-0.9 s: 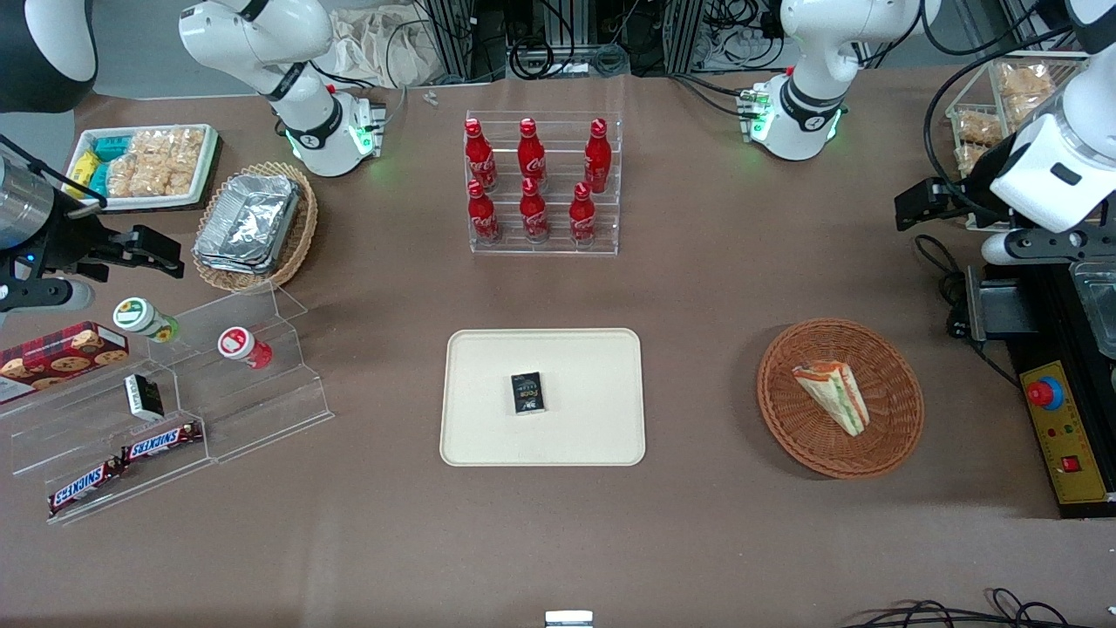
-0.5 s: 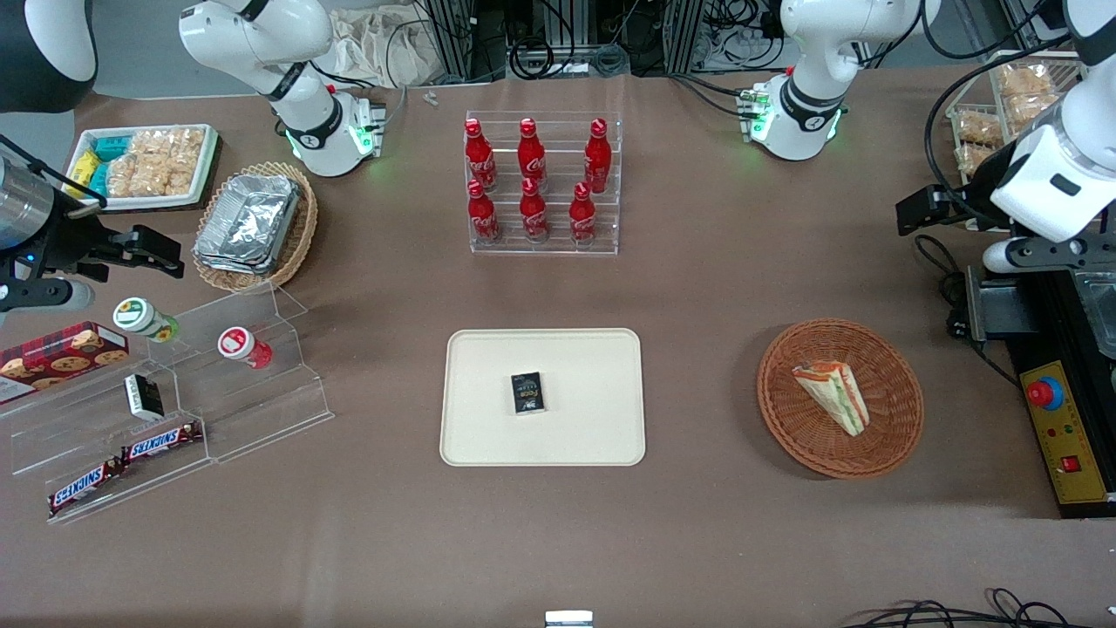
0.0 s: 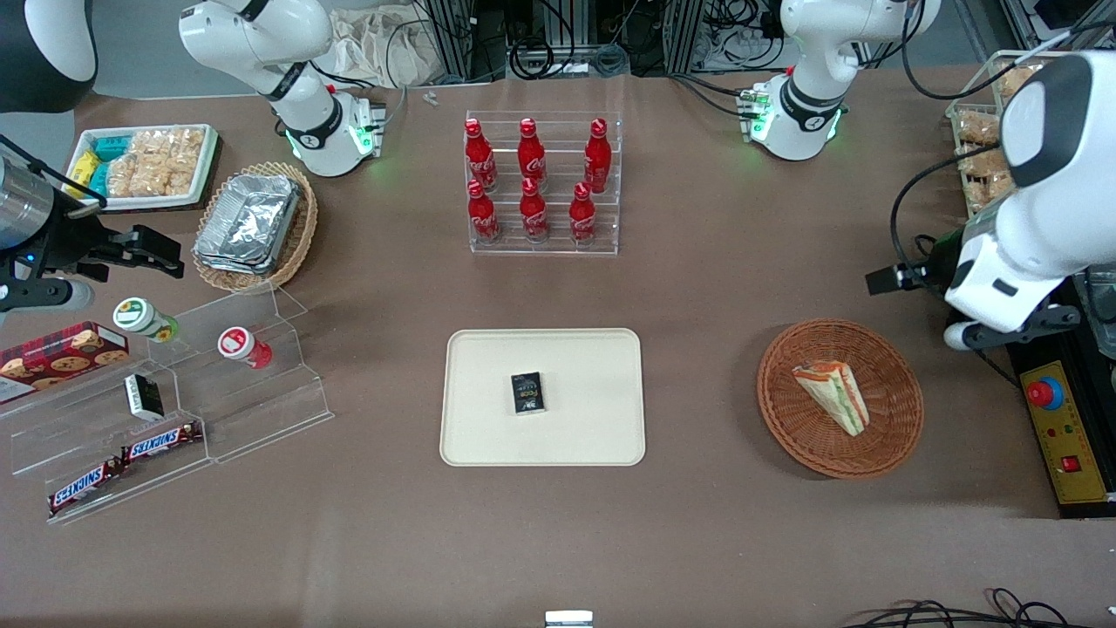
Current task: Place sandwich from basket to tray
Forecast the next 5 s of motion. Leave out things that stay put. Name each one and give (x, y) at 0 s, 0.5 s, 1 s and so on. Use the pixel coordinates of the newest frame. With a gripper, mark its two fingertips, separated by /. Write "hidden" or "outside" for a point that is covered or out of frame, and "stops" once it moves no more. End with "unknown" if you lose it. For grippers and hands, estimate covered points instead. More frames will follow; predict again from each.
wrapped triangular sandwich: (834, 394) (834, 394) (834, 394) (834, 394) (835, 396) (838, 389) (806, 361) (700, 354) (637, 376) (623, 392) (623, 399)
gripper: (873, 297)/(934, 283) (861, 351)/(908, 329) (843, 388)/(882, 361) (822, 401)/(857, 371) (822, 401)/(840, 385) (840, 391)/(852, 381) (797, 354)/(808, 350) (683, 333)/(694, 331) (620, 370)/(630, 368) (616, 385)/(625, 385) (603, 389)/(641, 386)

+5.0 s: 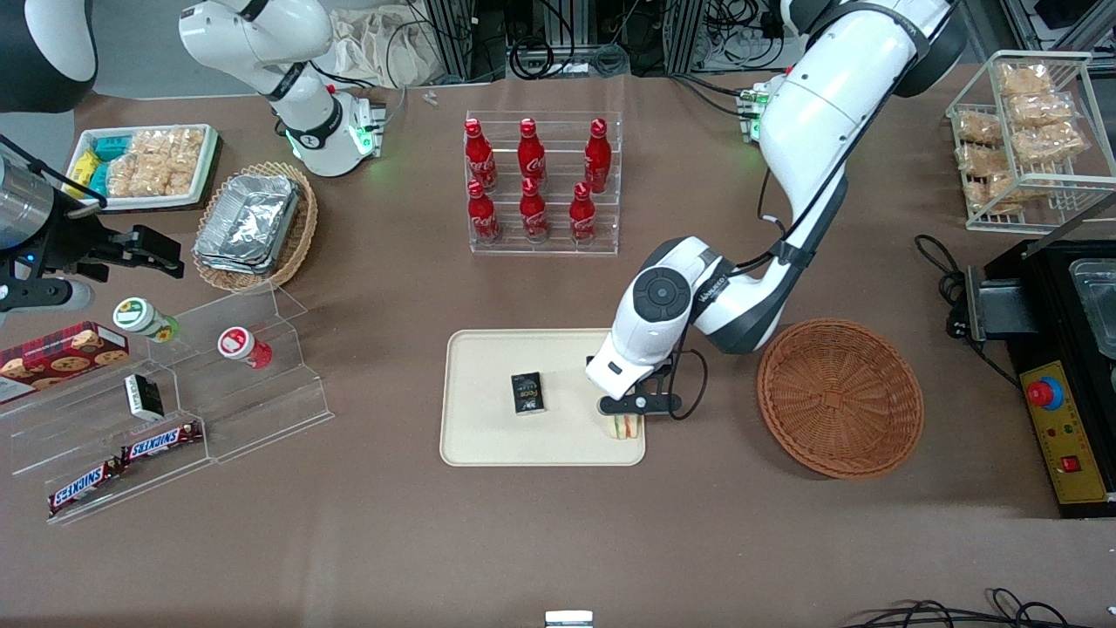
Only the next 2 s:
gripper: (604, 388)/(640, 386) (643, 412)/(694, 397) (763, 357)/(819, 342) (869, 271)/(933, 253) unknown

